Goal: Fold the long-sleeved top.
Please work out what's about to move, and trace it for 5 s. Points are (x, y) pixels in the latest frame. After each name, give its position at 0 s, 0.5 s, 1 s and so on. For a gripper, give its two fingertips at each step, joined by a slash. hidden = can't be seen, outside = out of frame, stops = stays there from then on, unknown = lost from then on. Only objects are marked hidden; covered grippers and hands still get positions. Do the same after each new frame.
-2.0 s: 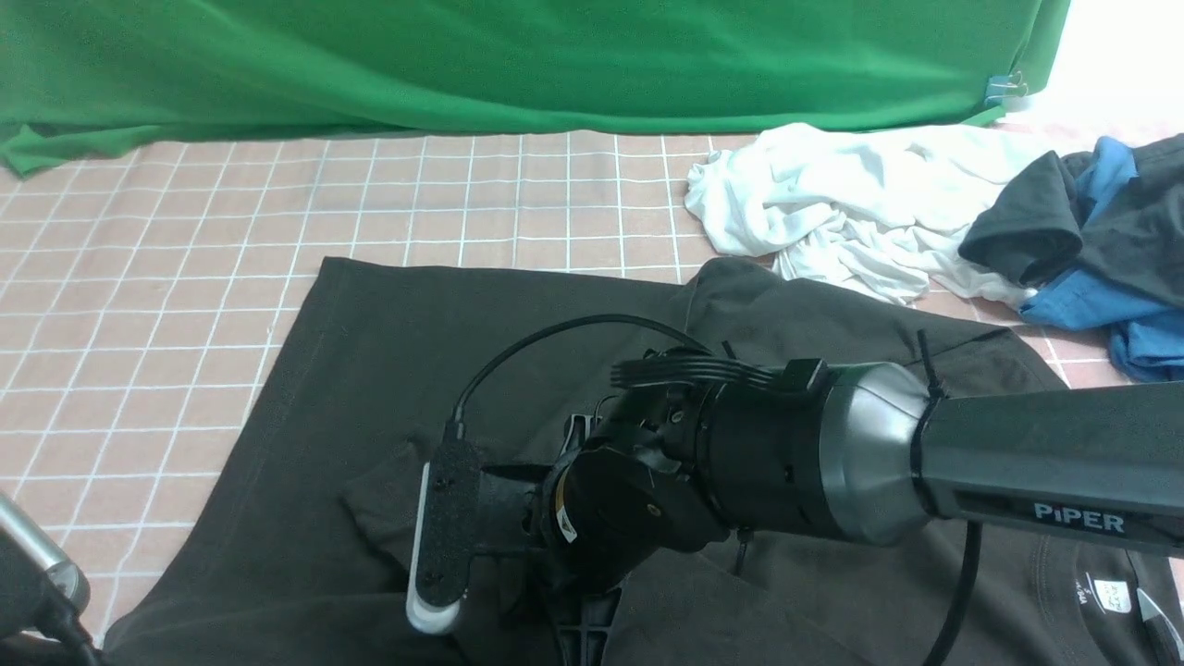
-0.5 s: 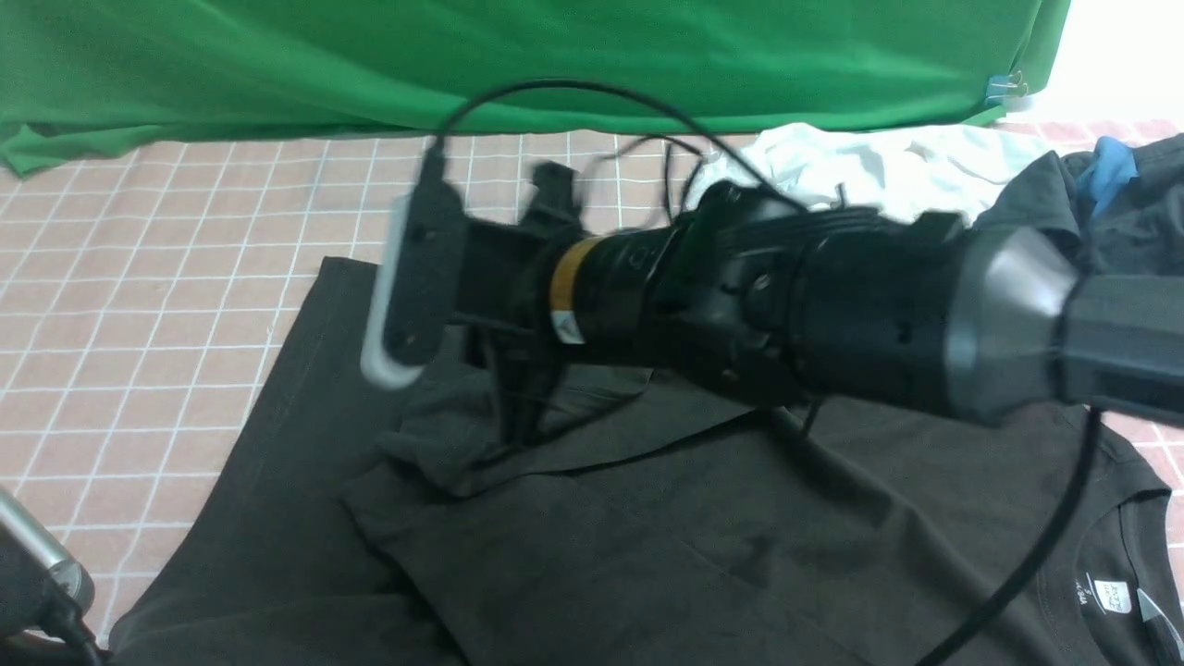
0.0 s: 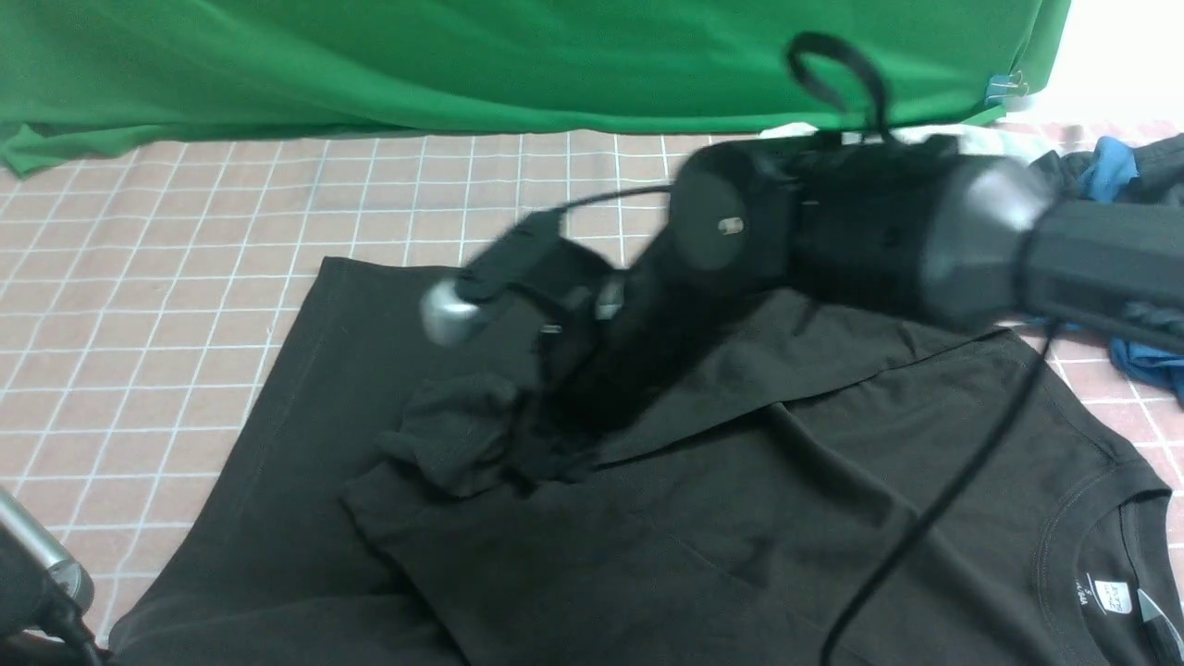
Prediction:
robot's right gripper: (544, 516)/(580, 479) (377, 495)/(428, 438) (421, 493)/(445, 464) (373, 461)/(376, 456) (359, 531)/(383, 481) (453, 427)/(469, 400) (848, 607)/(864, 570) outside outside outside outside

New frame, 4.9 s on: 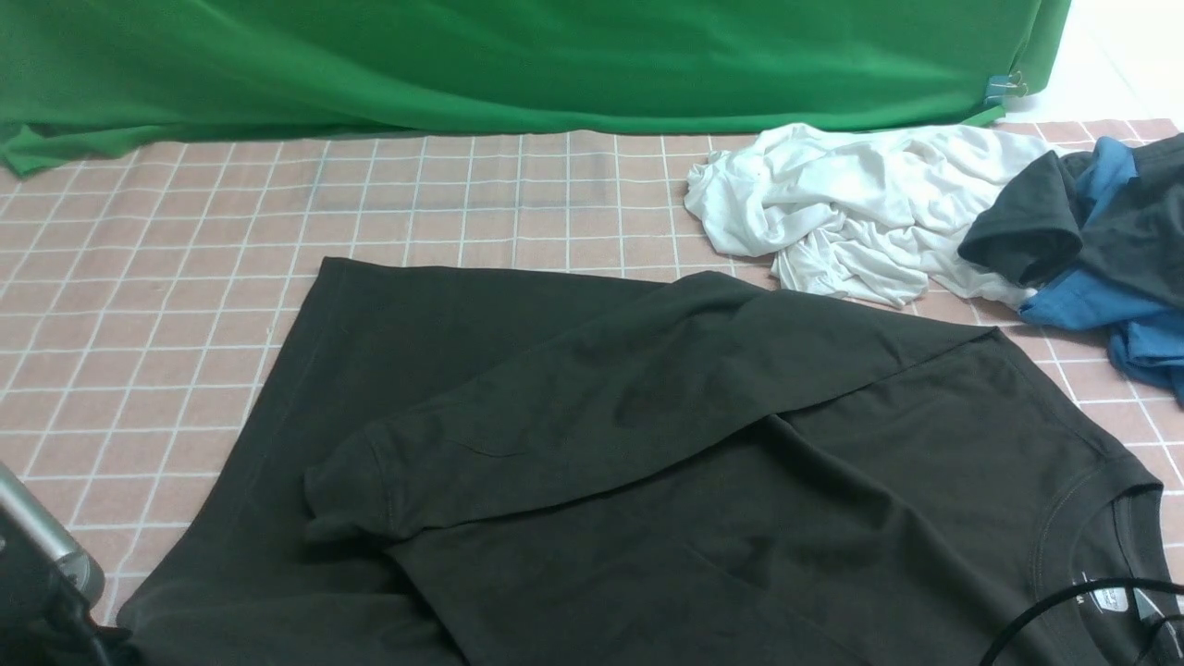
dark grey long-sleeved top: (657, 492) (657, 492) (652, 489) (669, 469) (690, 431) (680, 394) (682, 389) (692, 401) stops
robot's left gripper: outside outside outside (202, 408)/(207, 412) (273, 269)/(277, 272) (272, 284)/(276, 287) (276, 215)/(292, 228) (266, 206)/(323, 235) (475, 373)/(477, 374) (374, 452)/(376, 452) (203, 408)/(205, 408)
robot's right gripper: outside outside outside (1145, 583)/(1152, 578) (1106, 447)/(1113, 444) (1087, 432)/(1094, 429) (1101, 426)/(1176, 399) (1131, 360)/(1163, 356) (914, 486)/(935, 480) (931, 558)/(949, 556) (943, 555)/(961, 554)

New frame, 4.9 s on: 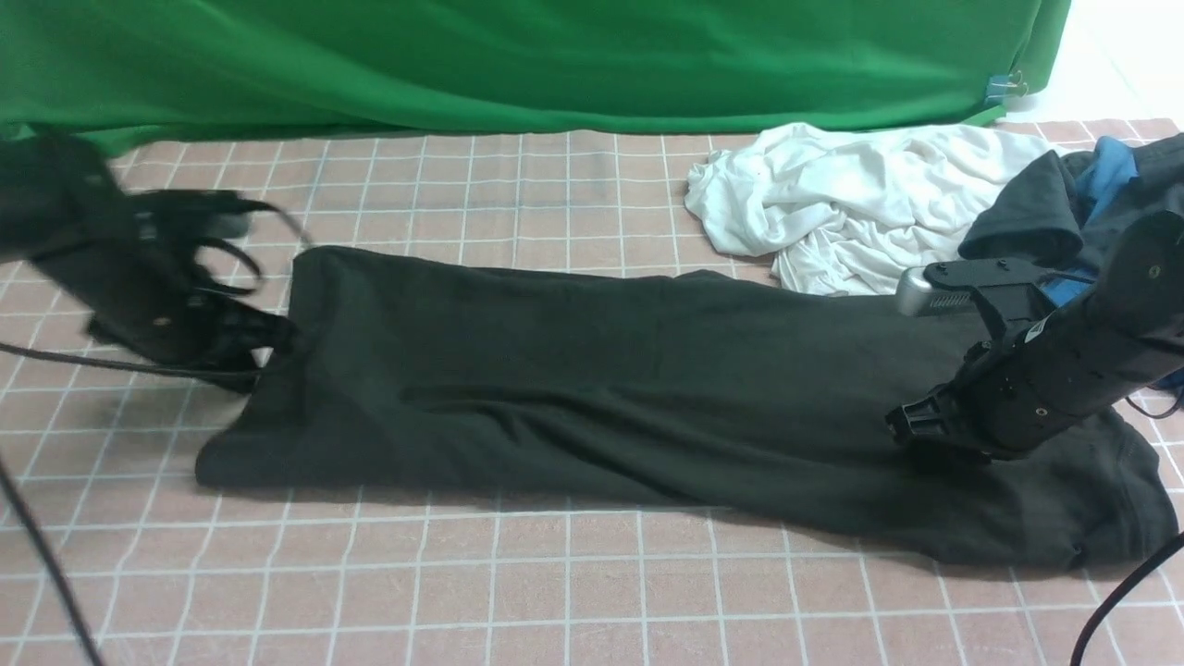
dark grey long-sleeved top: (688, 401) (688, 401) (688, 401) (688, 401) (687, 401) (684, 401) (684, 401) (684, 401) (683, 403) (674, 410) (660, 424)
robot's left gripper: (220, 417)/(222, 417) (232, 367)/(244, 368) (248, 355)/(283, 363) (269, 365)/(288, 372) (254, 383)/(256, 384) (209, 348)/(215, 351) (178, 409)/(199, 413) (176, 510)/(246, 516) (185, 515)/(226, 519) (149, 499)/(156, 500) (108, 534)/(118, 536)

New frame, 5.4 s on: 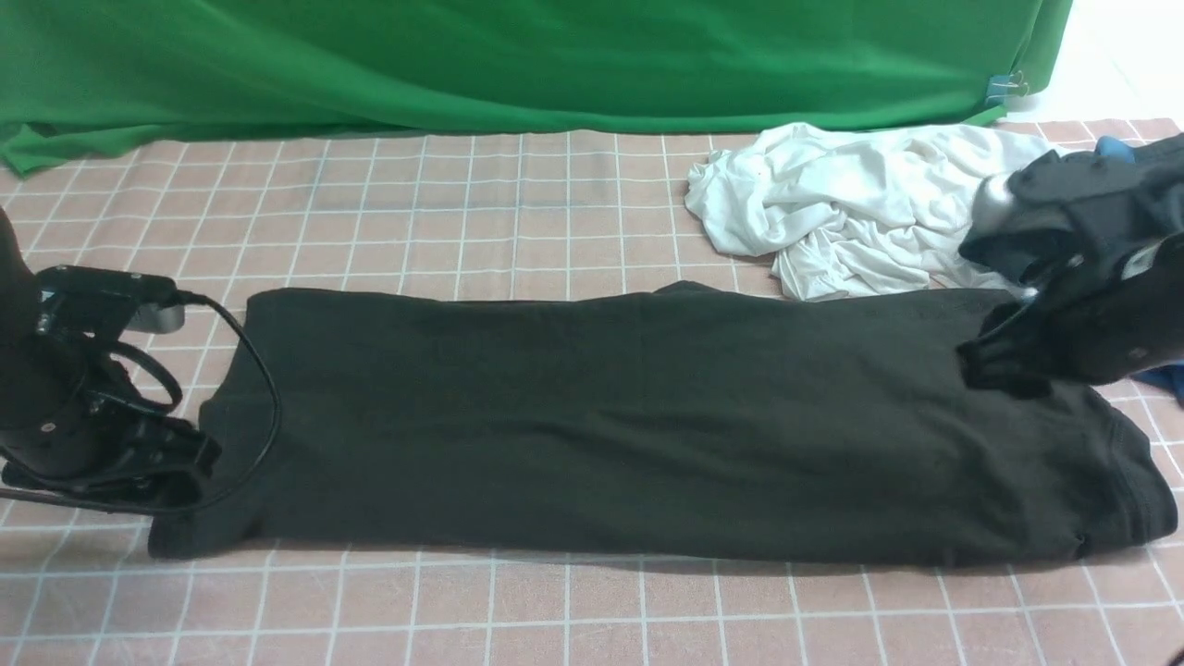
dark grey long-sleeved top: (660, 427) (660, 427) (660, 427) (669, 427) (719, 427) (801, 436) (775, 395) (693, 369) (623, 399) (589, 426) (585, 437)
robot's left gripper: (88, 535)/(157, 546) (314, 397)/(317, 399) (343, 375)/(346, 378) (348, 399)/(350, 401) (341, 396)/(344, 399) (301, 375)/(304, 378) (169, 339)/(173, 341) (139, 341)/(143, 343) (126, 335)/(130, 338) (91, 339)/(95, 342) (73, 332)/(78, 334)
robot's right gripper: (995, 458)/(1051, 451) (1123, 494)/outside (1127, 551)/outside (1078, 560)/(1158, 583) (1179, 539)/outside outside (1171, 184)/outside (846, 113)/(859, 115) (538, 237)/(551, 236) (407, 320)/(483, 324) (619, 329)/(624, 327)

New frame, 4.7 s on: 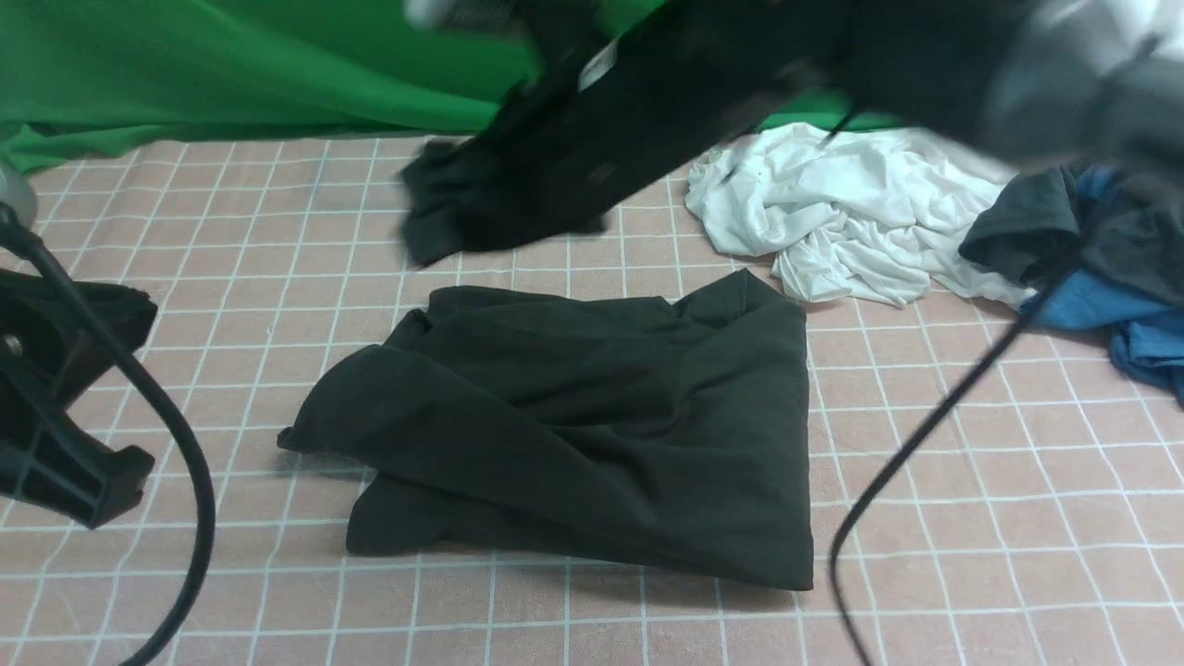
robot's left gripper: (82, 348)/(86, 350) (75, 333)/(79, 335) (78, 323)/(83, 326) (74, 352)/(78, 355) (178, 437)/(182, 439) (201, 424)/(204, 426) (125, 300)/(130, 303) outside outside stops
robot's right gripper: (485, 283)/(553, 278) (582, 420)/(585, 418) (519, 546)/(523, 543) (513, 604)/(516, 600) (610, 576)/(613, 573) (681, 358)/(685, 357) (801, 366)/(805, 365) (984, 326)/(991, 324) outside outside outside

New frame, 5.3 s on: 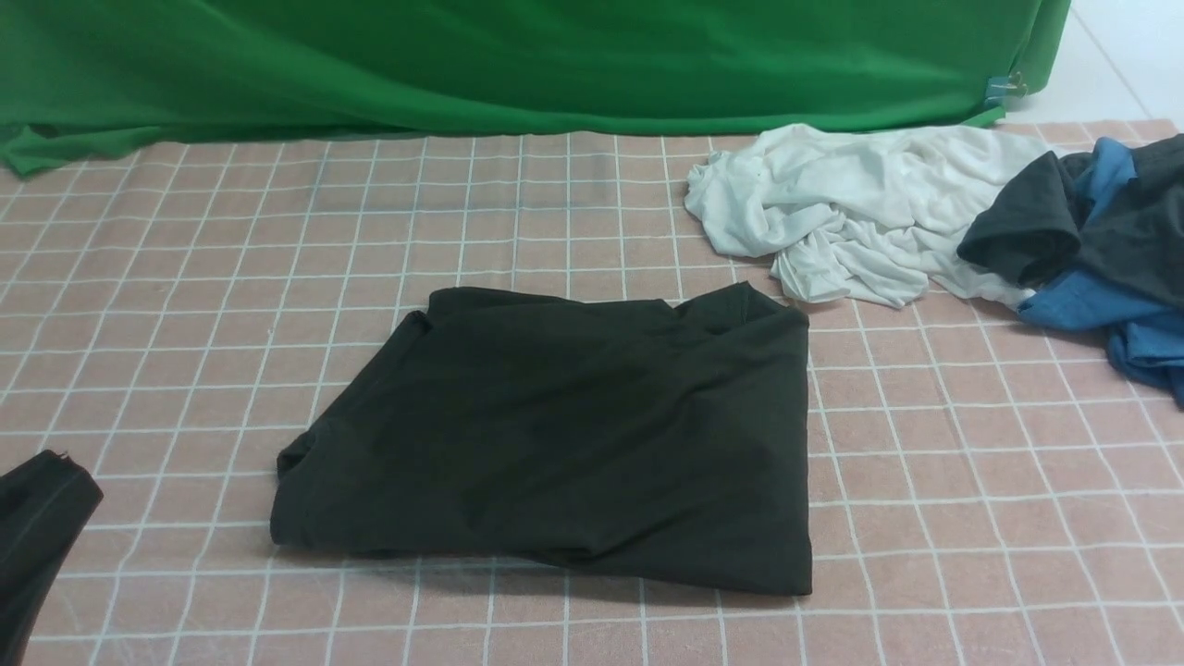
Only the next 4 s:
robot's left gripper: outside outside outside outside outside (1, 614)/(6, 614) stops

